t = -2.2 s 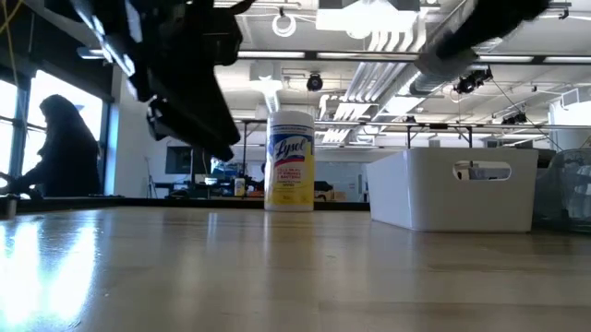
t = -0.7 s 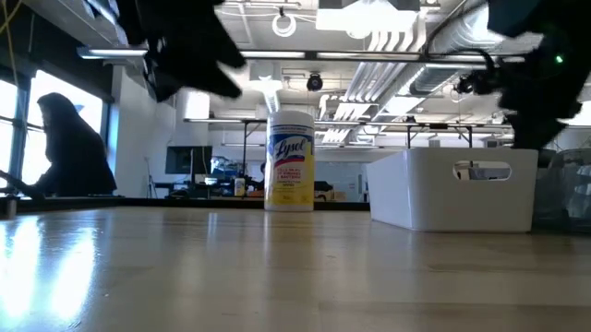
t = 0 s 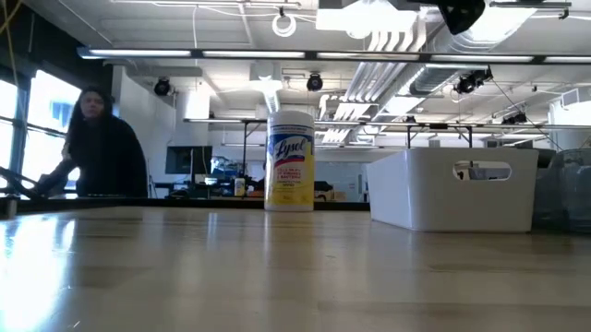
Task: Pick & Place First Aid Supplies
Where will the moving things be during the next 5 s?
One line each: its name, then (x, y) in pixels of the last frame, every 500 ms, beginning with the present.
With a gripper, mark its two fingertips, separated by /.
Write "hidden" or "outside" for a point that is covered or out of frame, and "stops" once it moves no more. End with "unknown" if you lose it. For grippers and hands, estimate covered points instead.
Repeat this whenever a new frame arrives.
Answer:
flat square first aid packet: hidden hidden hidden hidden hidden hidden hidden (185, 7) (230, 6) (263, 9) (253, 30)
robot's left gripper: outside outside outside outside outside outside (62, 89)/(61, 89) outside outside outside outside
robot's right gripper: outside (400, 1)/(397, 10) outside/(398, 9) outside/(398, 9) outside/(397, 9) outside/(397, 9) outside outside outside outside (244, 34)/(244, 34)

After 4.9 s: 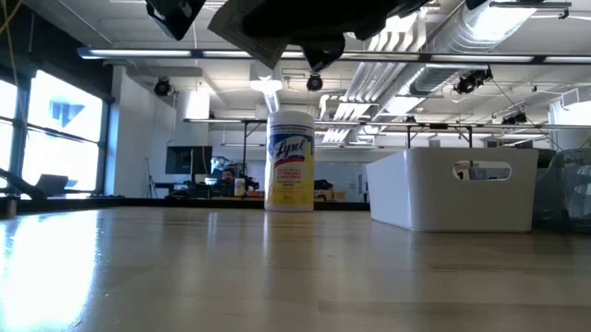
flat square first aid packet: (253, 27) (254, 41) (325, 46) (417, 77) (515, 132) hidden hidden hidden hidden hidden hidden
robot's left gripper: outside (254, 39)/(253, 20) (239, 25)/(242, 15) (191, 11)/outside (179, 22)/(166, 6) (175, 26)/(161, 9) (169, 27)/(151, 7) (125, 23)/outside (119, 10)/outside (171, 60)/(137, 31) (154, 54)/(131, 33)
robot's right gripper: (244, 27)/(243, 27) (246, 42)/(246, 42) (257, 49)/(257, 50) (429, 93)/(429, 93) (526, 155)/(526, 154) (536, 193)/(537, 191) (496, 123)/(497, 120) (439, 52)/(440, 54) outside/(401, 3) outside (497, 35)/(484, 44)

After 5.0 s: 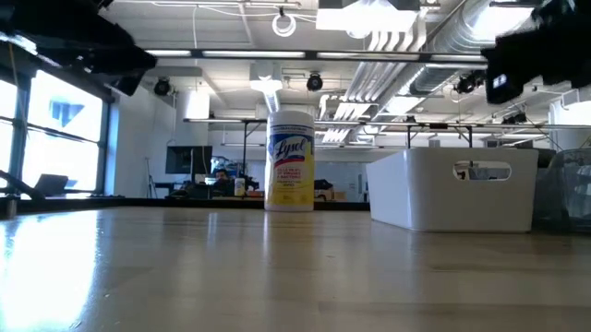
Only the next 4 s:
robot's left gripper: (154, 54)/(131, 33) (124, 55)/(99, 38) (131, 61)/(110, 49) (120, 55)/(93, 41) (133, 66)/(111, 54) stops
robot's right gripper: (497, 35)/(484, 44) (451, 101)/(449, 108) (466, 79)/(458, 86) stops

